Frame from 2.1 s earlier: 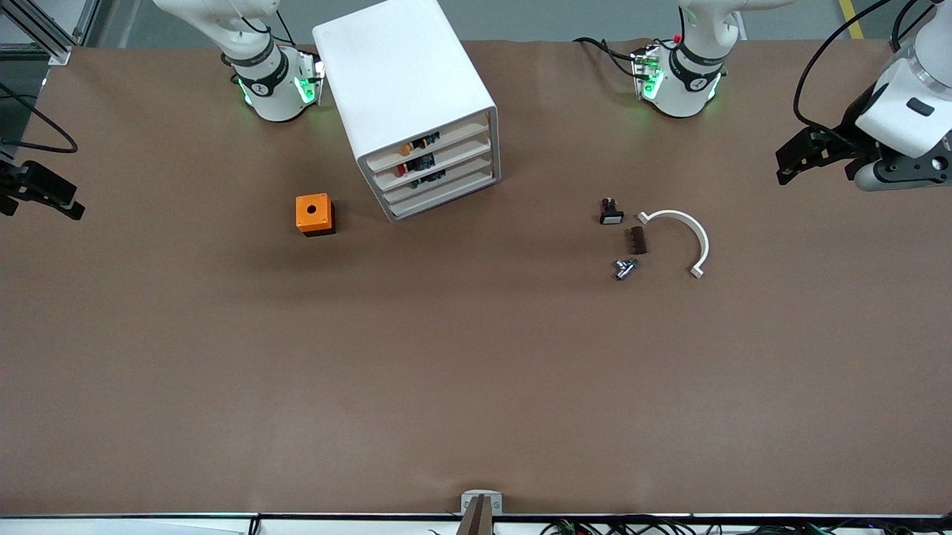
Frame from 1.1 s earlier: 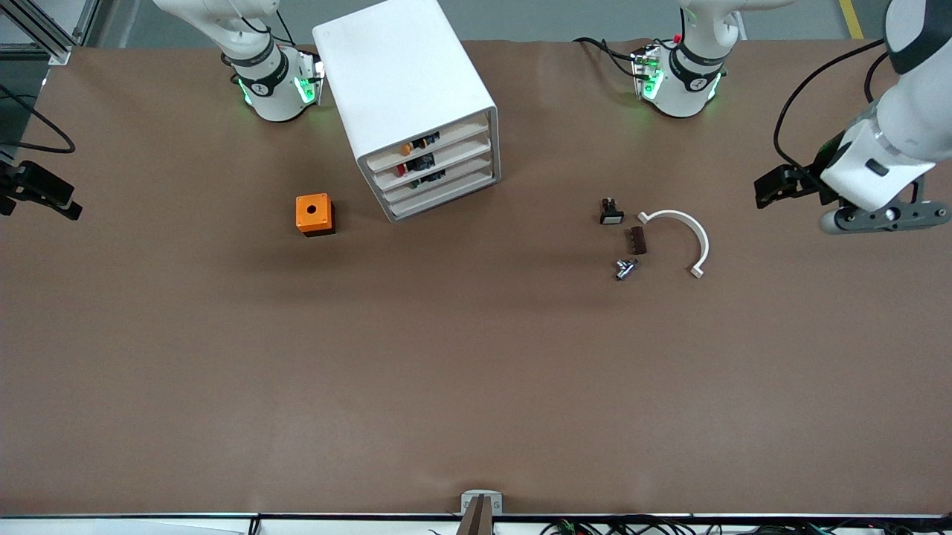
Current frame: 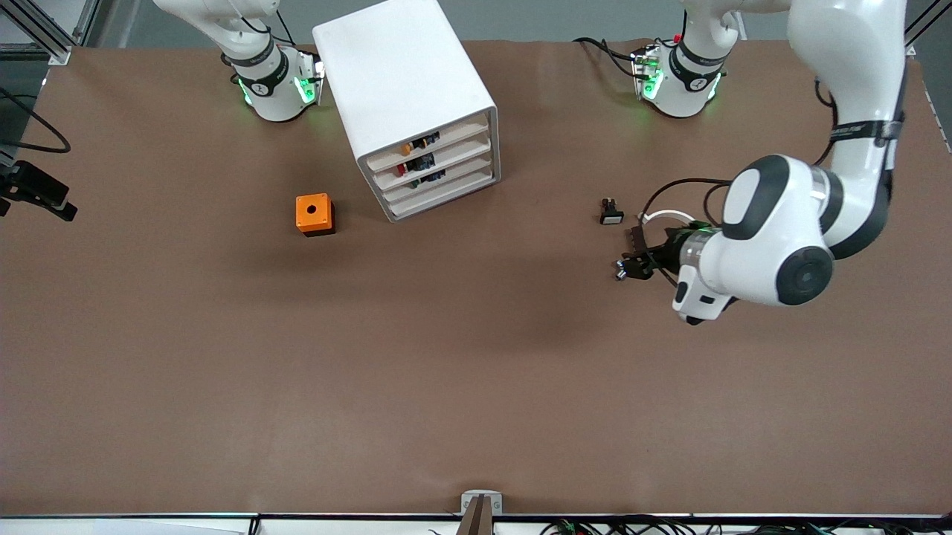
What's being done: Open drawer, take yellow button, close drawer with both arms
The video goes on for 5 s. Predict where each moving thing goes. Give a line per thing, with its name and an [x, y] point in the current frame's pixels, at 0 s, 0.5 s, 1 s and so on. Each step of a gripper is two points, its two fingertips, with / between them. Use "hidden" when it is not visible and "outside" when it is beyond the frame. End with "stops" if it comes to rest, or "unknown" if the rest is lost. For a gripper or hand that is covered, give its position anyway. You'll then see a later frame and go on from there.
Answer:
white top drawer: [406, 95] [406, 95] [406, 95] [406, 95] [406, 95] [412, 108] [425, 134] [438, 160] [442, 171] stops
yellow button with black and blue body: [419, 143] [419, 143] [419, 143] [419, 143] [419, 143] [426, 153] [438, 175] [451, 197] [456, 209] stops
robot's left gripper: [626, 257]/[665, 234] [565, 248]/[590, 210] [520, 229]/[525, 187] [491, 207]/[486, 174] [468, 168]/[463, 147] [454, 143]/[450, 127] [454, 141]/[453, 137] [484, 197]/[483, 192] [494, 216]/[493, 203] [520, 248]/[519, 212] [587, 280]/[587, 238]
robot's right gripper: [9, 211]/[72, 215] [40, 232]/[98, 235] [105, 240]/[156, 247] [207, 208]/[248, 236] [282, 205]/[314, 241] [322, 202]/[348, 242] [356, 206]/[378, 248] [387, 209]/[409, 250] [429, 206]/[451, 245] [445, 206]/[468, 242] [442, 202]/[466, 236]

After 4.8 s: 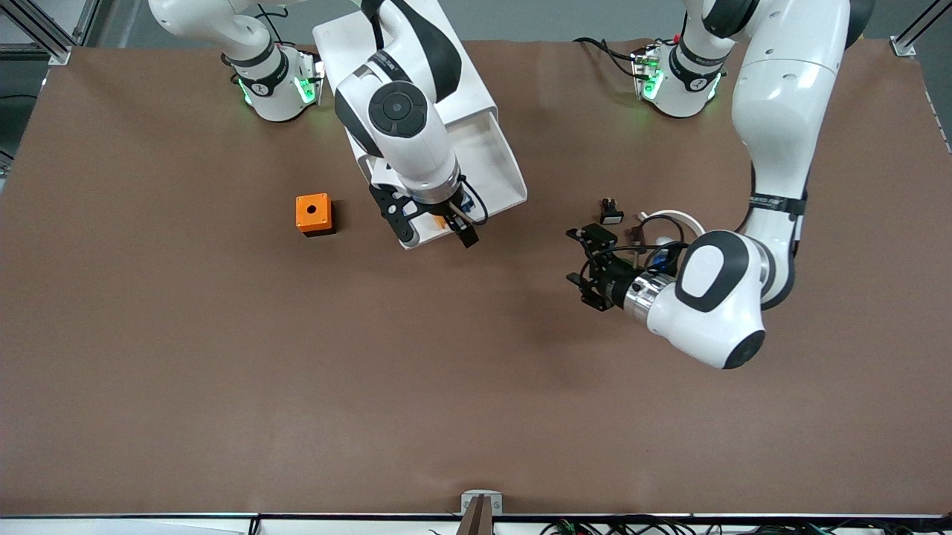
white top drawer: [442, 171] [442, 171] [442, 171] [442, 171] [442, 171] [442, 171] [442, 171] [440, 168] [424, 133] [412, 107] [406, 95]
yellow button with black and blue body: [454, 213] [453, 212] [449, 208] [450, 206] [409, 217] [302, 254] [197, 299] [181, 340] [201, 346] [209, 346] [212, 346]
robot's left gripper: [568, 273]/[568, 233] [617, 288]/[623, 244] [637, 310]/[652, 267] [632, 311]/[659, 273] [631, 302]/[670, 279] [585, 285]/[628, 272] [517, 264]/[556, 244] [471, 230]/[510, 210] [443, 194]/[481, 176] [430, 169]/[468, 154] [426, 163]/[464, 148]
robot's right gripper: [444, 204]/[467, 239] [443, 195]/[468, 229] [442, 187]/[466, 217] [447, 189]/[461, 205] [426, 200]/[436, 212] [313, 234]/[326, 245] [184, 282]/[198, 288] [175, 330]/[190, 331] [196, 337]/[209, 337] [203, 337]/[218, 337] [170, 348]/[210, 349]

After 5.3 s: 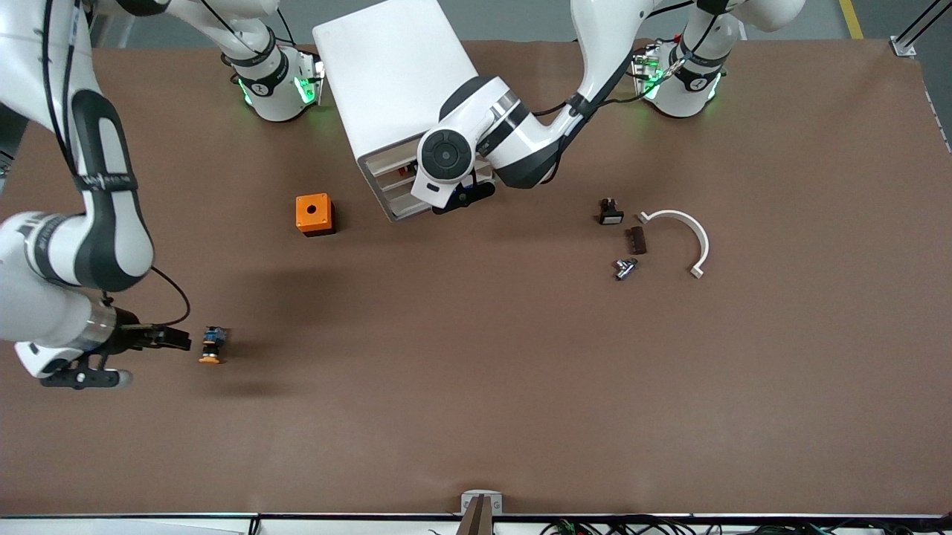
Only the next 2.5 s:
robot's left gripper: [426, 163]/[464, 148] [478, 232]/[517, 212] [571, 291]/[611, 264] [670, 306]/[716, 282] [780, 255]/[837, 241] [815, 187]/[877, 177]
robot's right gripper: [140, 344]/[184, 345] [94, 319]/[145, 317] [63, 273]/[118, 274] [41, 230]/[99, 232] [45, 213]/[104, 215] [46, 212]/[105, 215]

